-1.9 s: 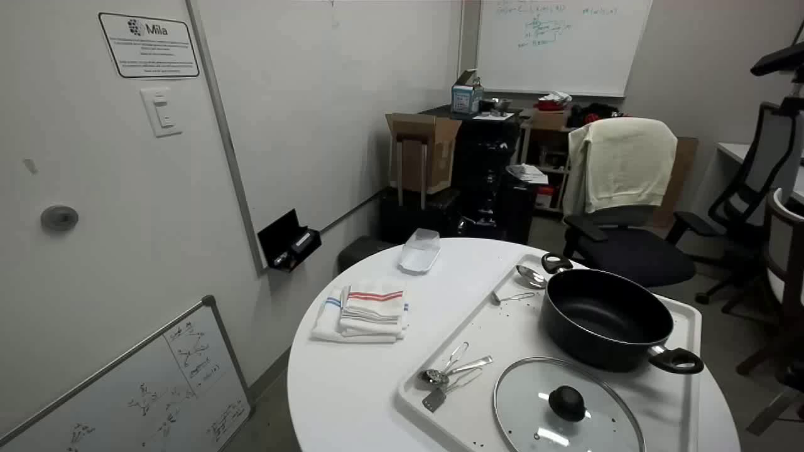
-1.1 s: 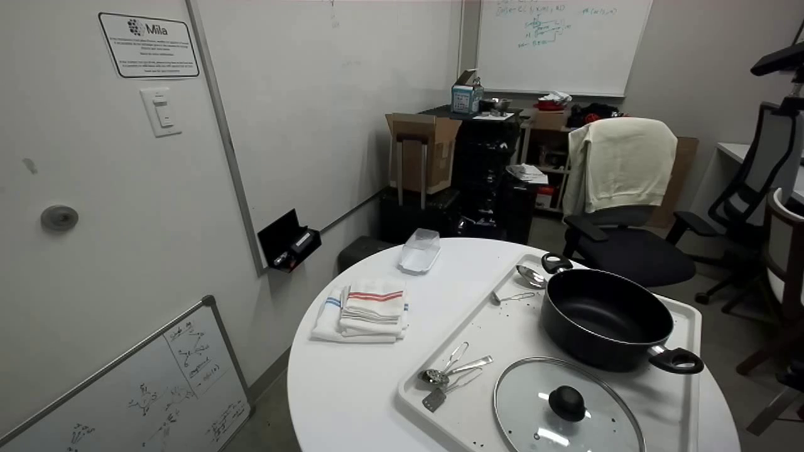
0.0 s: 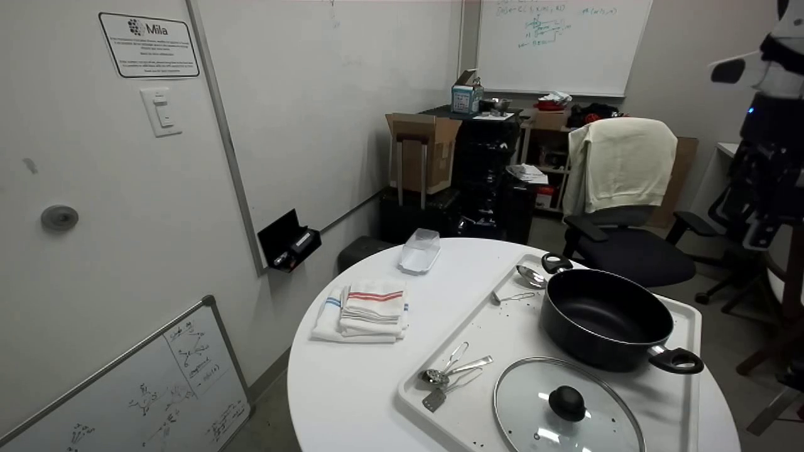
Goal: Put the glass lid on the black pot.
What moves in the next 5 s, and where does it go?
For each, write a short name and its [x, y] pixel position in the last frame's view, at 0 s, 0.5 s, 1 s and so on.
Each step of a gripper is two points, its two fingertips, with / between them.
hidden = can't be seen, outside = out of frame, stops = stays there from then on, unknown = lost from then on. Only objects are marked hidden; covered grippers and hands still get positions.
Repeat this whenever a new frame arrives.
gripper: [728, 212]/[748, 243] [681, 264]/[704, 304] [643, 303]/[665, 347] [610, 332]/[628, 378] [587, 353]/[600, 399] [569, 370]/[580, 416] [563, 377]/[572, 423] [562, 384]/[569, 417] [562, 388]/[567, 412] [560, 386]/[565, 411] [561, 371]/[566, 396]

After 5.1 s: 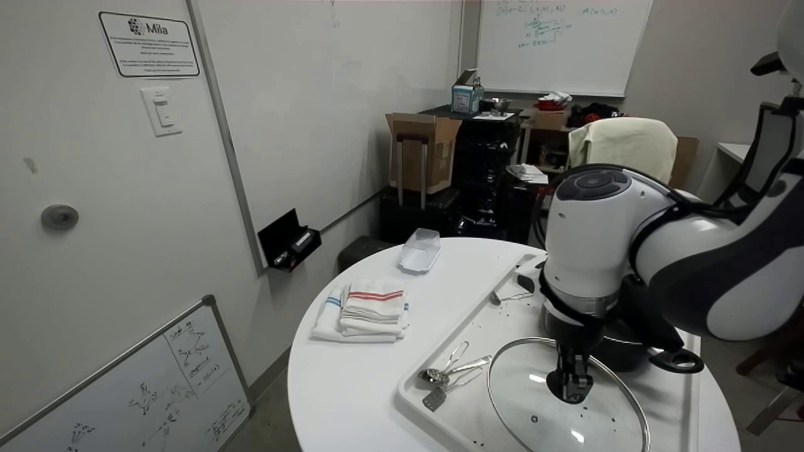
glass lid with black knob: [568, 399] [578, 387] [594, 367] [611, 332] [623, 312] [624, 298] [621, 291] [612, 294] [609, 296] stops
gripper: [561, 370]/[567, 395] [571, 355]/[577, 380] [588, 332]/[593, 354] [607, 304]/[607, 322] [625, 285]/[621, 298] [633, 272]/[625, 283] [626, 270]/[617, 280] [616, 272]/[606, 282] [613, 276]/[603, 286] stops

